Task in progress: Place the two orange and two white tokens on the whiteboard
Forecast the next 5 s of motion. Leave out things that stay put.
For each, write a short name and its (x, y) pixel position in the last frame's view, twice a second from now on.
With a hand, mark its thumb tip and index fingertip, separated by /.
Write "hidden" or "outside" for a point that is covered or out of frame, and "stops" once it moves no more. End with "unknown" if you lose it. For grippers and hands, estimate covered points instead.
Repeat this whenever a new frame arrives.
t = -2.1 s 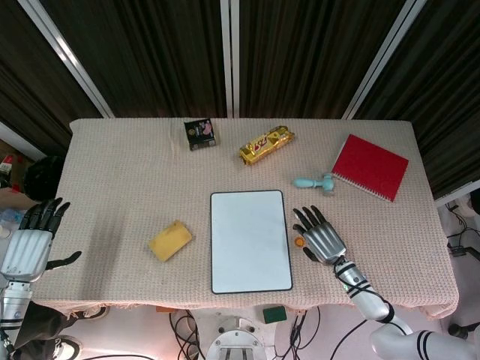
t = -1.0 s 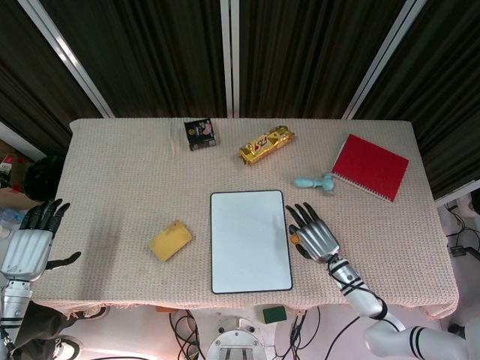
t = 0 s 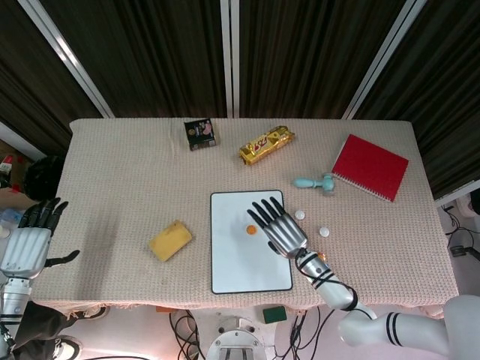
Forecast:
orange round token: (320, 257) hidden (320, 257) (316, 254) (305, 245) (280, 232) (269, 229) (266, 229) (262, 229) stops
right robot hand: (269, 243)/(247, 211) (312, 255)/(300, 232) (324, 263)/(315, 246) (319, 259)/(312, 246) (307, 250)/(301, 237) (282, 237)/(275, 224) (272, 236)/(263, 220) (269, 236)/(260, 222) (265, 236)/(256, 221) (265, 236)/(255, 220) (267, 236)/(253, 215)

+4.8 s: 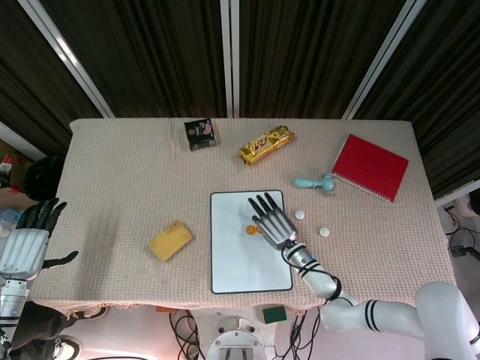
white round token: (324, 232) (324, 232) (324, 232) (324, 232) (324, 232) (310, 234) (268, 247) (251, 247) stops
right robot hand: (265, 236)/(254, 220) (271, 238)/(251, 207) (310, 240)/(296, 215) (329, 240)/(322, 221) (326, 238)/(321, 224) (312, 240)/(307, 227) (271, 252)/(262, 239) (261, 254)/(236, 225) (304, 224)/(294, 201) (301, 222)/(295, 205) (300, 220)/(296, 207)

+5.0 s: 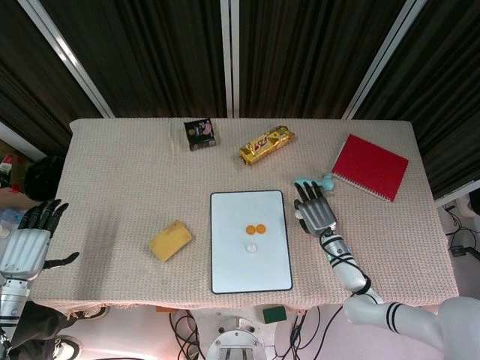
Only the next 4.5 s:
white round token: (299, 214) (282, 232) (271, 243) hidden hidden hidden hidden hidden hidden hidden
right robot hand: (300, 220)/(296, 207) (283, 238)/(277, 225) (270, 250)/(261, 238) (266, 253)/(256, 240) (264, 253)/(254, 239) (263, 253)/(253, 239) (264, 253)/(250, 236) (265, 254)/(247, 233) stops

